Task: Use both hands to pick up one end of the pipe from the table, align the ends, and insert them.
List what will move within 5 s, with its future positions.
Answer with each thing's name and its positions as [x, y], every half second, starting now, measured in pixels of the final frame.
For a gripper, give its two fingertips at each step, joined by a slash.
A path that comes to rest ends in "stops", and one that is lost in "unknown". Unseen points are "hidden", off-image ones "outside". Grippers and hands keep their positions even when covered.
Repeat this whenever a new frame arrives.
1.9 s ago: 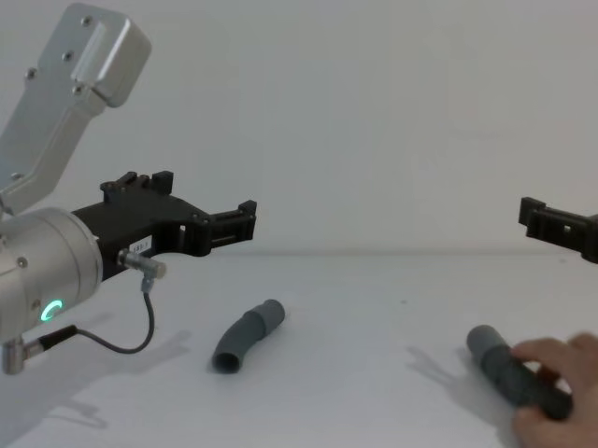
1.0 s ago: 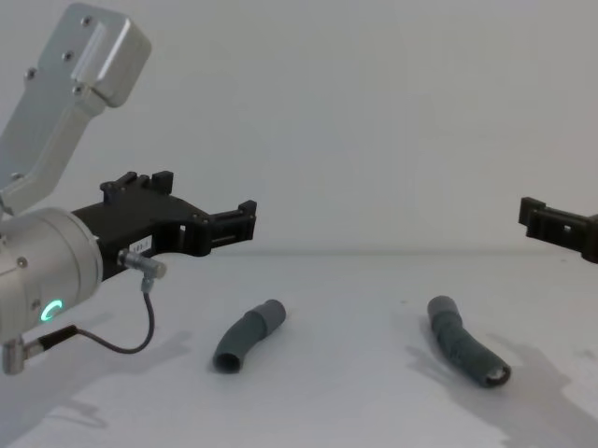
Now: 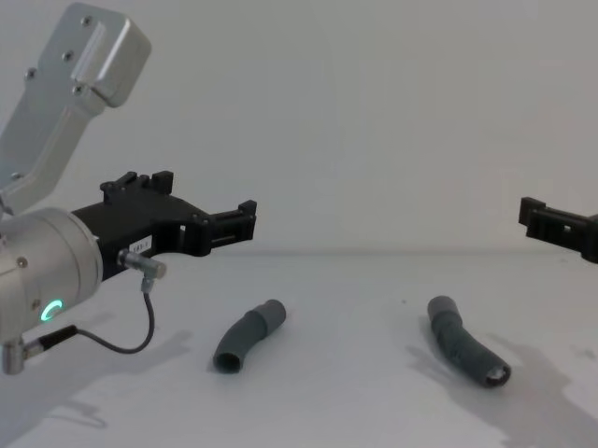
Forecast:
left gripper: [249, 218]/[165, 184] [249, 218]/[165, 184] [249, 218]/[165, 184] [259, 224]/[177, 189] [282, 253]/[206, 219] [282, 276]/[208, 247] [281, 300]/[210, 275] [282, 303]/[212, 280] [286, 311]/[217, 288] [294, 315]/[226, 293] [300, 314]/[232, 296]

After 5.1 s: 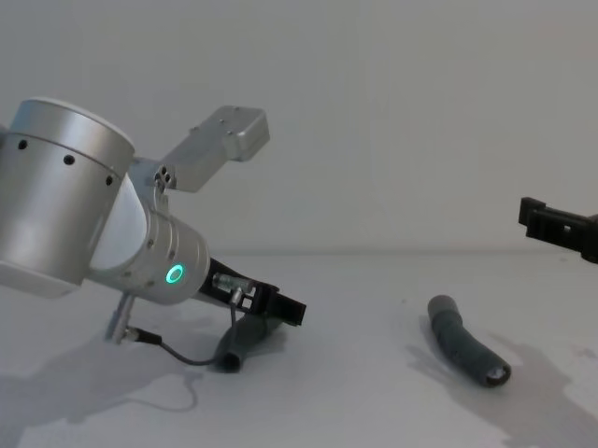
left gripper: [301, 315]/[233, 297] [299, 323]/[233, 302] [295, 325]/[239, 308] [283, 324]/[251, 313] [276, 322]/[257, 315] stops
right gripper: [526, 214]/[596, 191] [526, 214]/[596, 191] [526, 214]/[596, 191] [526, 214]/[596, 191] [526, 214]/[596, 191] [522, 220]/[596, 198] [513, 236]/[594, 215] [501, 260]/[582, 239] [475, 277]/[554, 258] [436, 293]/[511, 272] [415, 310]/[487, 289]

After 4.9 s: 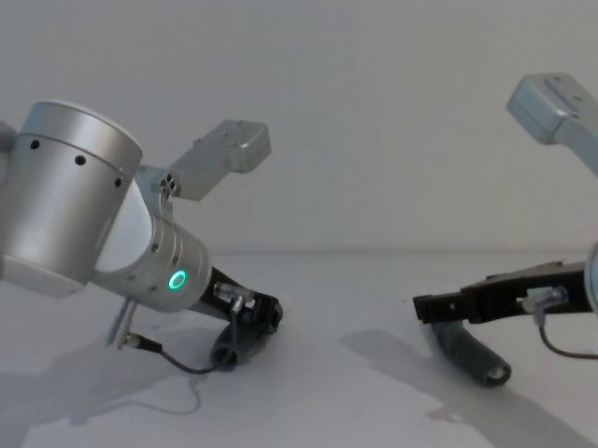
gray hose with white connector: [248, 329] [248, 329] [248, 329] [248, 329] [248, 329] [248, 329] [248, 329] [248, 329] [248, 329] [250, 328] [259, 308]
gray hose with gray socket: [462, 345] [462, 345] [462, 345] [462, 345] [463, 345] [466, 344] [468, 344] [469, 343] [470, 343] [471, 343] [479, 333]
left gripper: [276, 322]/[257, 315] [276, 322]/[257, 315] [276, 322]/[257, 315] [276, 322]/[257, 315] [276, 322]/[257, 315] [276, 322]/[257, 315] [276, 322]/[257, 315] [276, 322]/[257, 315] [276, 322]/[257, 315] [278, 321]/[259, 314] [287, 303]/[269, 295]
right gripper: [420, 308]/[491, 286] [397, 320]/[468, 301] [402, 325]/[472, 308] [408, 332]/[478, 318] [419, 340]/[481, 326] [431, 341]/[476, 330] [442, 341]/[471, 333] [447, 341]/[469, 334] [448, 341]/[468, 334] [450, 341]/[469, 334] [457, 329]/[477, 322]

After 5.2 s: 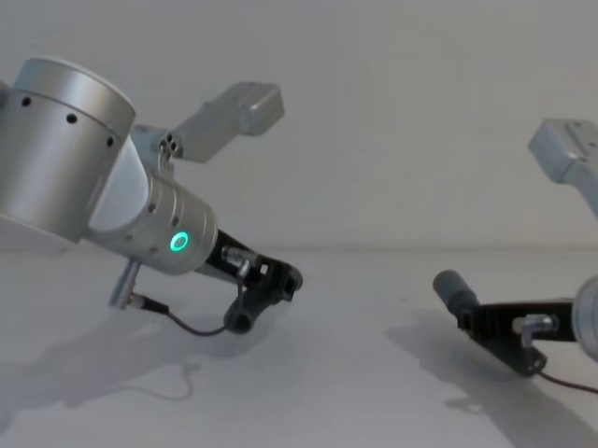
gray hose with white connector: [264, 296] [273, 268] [282, 249] [293, 246] [292, 253] [290, 240] [300, 238] [301, 244] [292, 249] [292, 260] [294, 268]
gray hose with gray socket: [484, 327] [486, 299] [485, 291] [495, 292] [505, 290] [506, 299] [504, 288] [505, 281] [508, 290] stops
left gripper: [292, 290]/[274, 282] [300, 263]/[283, 255] [308, 247]/[293, 239] [318, 247]/[302, 236] [316, 257]/[303, 240] [313, 244]/[302, 228] [322, 242]/[312, 226] [323, 249]/[313, 230] [313, 255]/[305, 235] [312, 267]/[305, 245] [315, 275]/[308, 253]
right gripper: [462, 320]/[481, 314] [468, 297]/[488, 286] [474, 293]/[488, 276] [477, 293]/[495, 275] [490, 295]/[506, 271] [491, 309]/[505, 279] [487, 298]/[501, 268] [488, 293]/[502, 262] [492, 305]/[504, 273] stops

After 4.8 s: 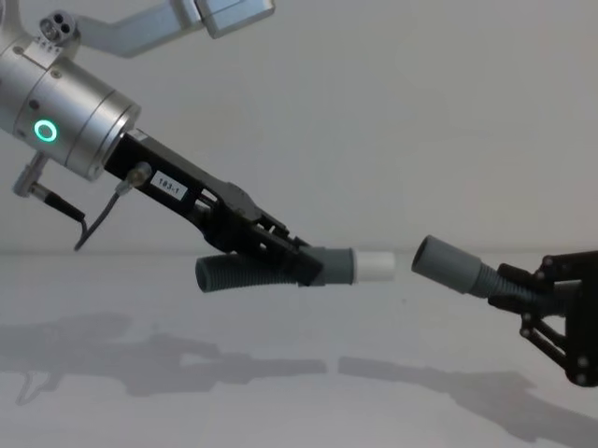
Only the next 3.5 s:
gray hose with white connector: [294, 268] [293, 269] [301, 265] [311, 262] [317, 262] [322, 262] [327, 262] [332, 262]
gray hose with gray socket: [506, 285] [503, 296] [500, 300] [498, 299] [498, 292] [497, 291] [496, 294] [495, 297]
left gripper: [316, 274]/[308, 253] [314, 275]/[306, 254] [322, 272]/[314, 251] [331, 269]/[323, 248] [336, 269]/[329, 247] [341, 270]/[334, 247] [347, 270]/[340, 247] [351, 270]/[345, 247]
right gripper: [491, 301]/[502, 270] [486, 311]/[496, 280] [483, 315]/[493, 284] [480, 314]/[491, 282] [480, 306]/[490, 274] [480, 304]/[489, 273] [478, 308]/[487, 277] [477, 312]/[486, 280]

